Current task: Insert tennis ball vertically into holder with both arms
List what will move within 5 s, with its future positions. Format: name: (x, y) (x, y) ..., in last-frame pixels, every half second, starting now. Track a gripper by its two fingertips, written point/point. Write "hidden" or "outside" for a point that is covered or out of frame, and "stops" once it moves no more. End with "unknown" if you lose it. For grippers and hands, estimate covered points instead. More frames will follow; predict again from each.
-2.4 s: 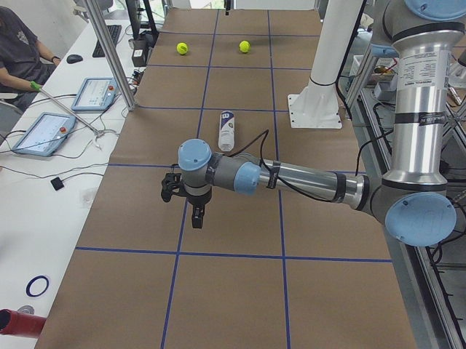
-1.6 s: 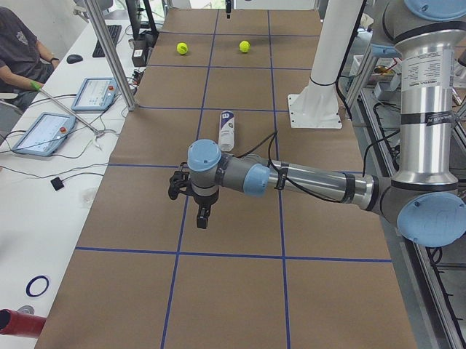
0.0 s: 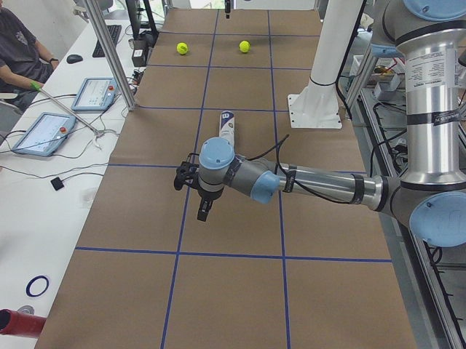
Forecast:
robot's left gripper: (204, 217)/(212, 194) (200, 209)/(209, 187) (193, 187)/(206, 168) (188, 145)/(204, 132) (202, 117)/(219, 109) (208, 111)/(226, 107) (213, 106)/(230, 105) (216, 112)/(232, 112) (219, 115)/(236, 115) stops

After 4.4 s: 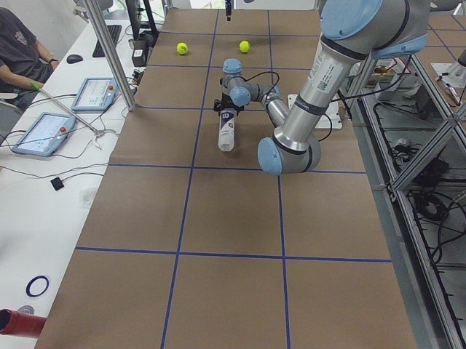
clear tennis ball can: (226, 131) (227, 131) (228, 131) (228, 131) (227, 131) (227, 131) (226, 130) (226, 126) (225, 122) (224, 106) (224, 92)
robot's left gripper: (220, 116)/(237, 116) (220, 116)/(237, 117) (221, 116)/(238, 117) (222, 116)/(238, 117) (221, 116)/(237, 118) (221, 116)/(237, 118) (220, 116)/(236, 118) (220, 117)/(235, 119) (220, 111)/(233, 112) (214, 88)/(228, 89) (213, 73)/(226, 70)

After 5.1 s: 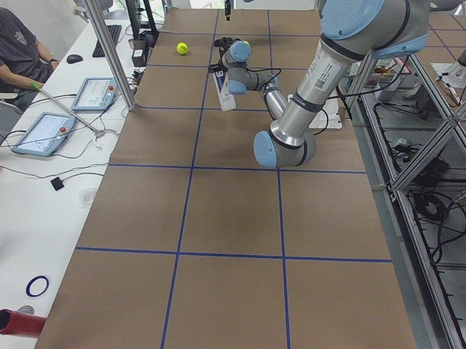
clear tennis ball can: (224, 89) (218, 83) (216, 79) (218, 81) (221, 82) (222, 84) (223, 85) (224, 87) (224, 88) (225, 89) (228, 88)
robot's left gripper: (212, 69)/(224, 66) (206, 61)/(219, 56) (205, 61)/(218, 57) (211, 68)/(224, 62) (212, 68)/(225, 62) (212, 68)/(225, 62) (214, 72)/(226, 67) (214, 73)/(227, 67) (214, 75)/(227, 70) stops
robot's right gripper: (229, 20)/(227, 16) (227, 20)/(225, 15) (227, 24)/(224, 19) (229, 33)/(227, 28) (241, 42)/(239, 36) (245, 46)/(243, 39) (246, 48)/(244, 41) (246, 49)/(244, 42) (246, 50)/(244, 44) (246, 50)/(244, 45) (240, 51)/(237, 47)

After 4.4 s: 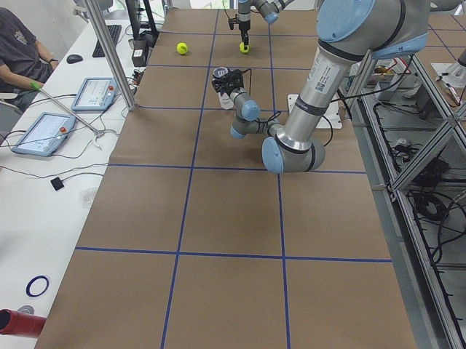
yellow tennis ball: (245, 47) (238, 48) (232, 48) (228, 48) (229, 48) (229, 48) (230, 50) (231, 55) (232, 60) (233, 64) (233, 66)
robot's left gripper: (214, 75)/(227, 70) (217, 75)/(230, 70) (221, 72)/(234, 68) (226, 74)/(239, 70) stops
robot's right gripper: (246, 50)/(244, 45) (241, 51)/(239, 46) (232, 52)/(231, 49) (227, 48)/(227, 45) (227, 47)/(228, 44) (227, 47)/(229, 45) (230, 52)/(232, 50) (230, 58)/(232, 56) (231, 62)/(233, 60) (233, 67)/(235, 63) (234, 69)/(235, 66)

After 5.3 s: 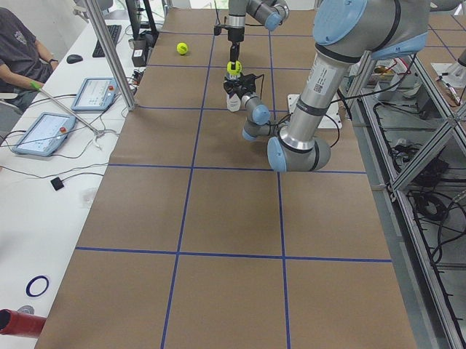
yellow tennis ball: (234, 68) (234, 90) (234, 105) stops
yellow tennis ball: (182, 49) (182, 49) (182, 49) (182, 49) (182, 49) (182, 49) (182, 49) (182, 49) (182, 49) (186, 46) (190, 43)
robot's right gripper: (233, 70)/(235, 66) (233, 70)/(235, 65) (233, 70)/(235, 65) (223, 60)/(226, 55) (202, 49)/(205, 42) (186, 48)/(189, 40) (182, 47)/(185, 39) (180, 51)/(184, 42) (182, 52)/(185, 44) (180, 50)/(183, 44) (186, 45)/(189, 39)

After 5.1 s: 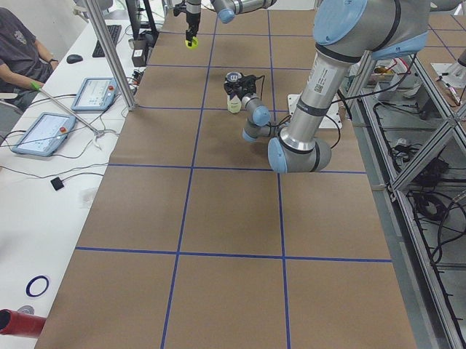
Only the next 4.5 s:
yellow tennis ball: (191, 42) (209, 50) (227, 57) (236, 63) (234, 67) (233, 74) (233, 83) (234, 91) (234, 97) hidden
robot's right gripper: (191, 46)/(194, 41) (215, 50)/(219, 46) (232, 59)/(236, 56) (236, 66)/(240, 62) (233, 71)/(237, 67) (231, 74)/(235, 69) (231, 74)/(235, 70) (230, 73)/(236, 68) (228, 70)/(234, 65) (220, 58)/(227, 53)

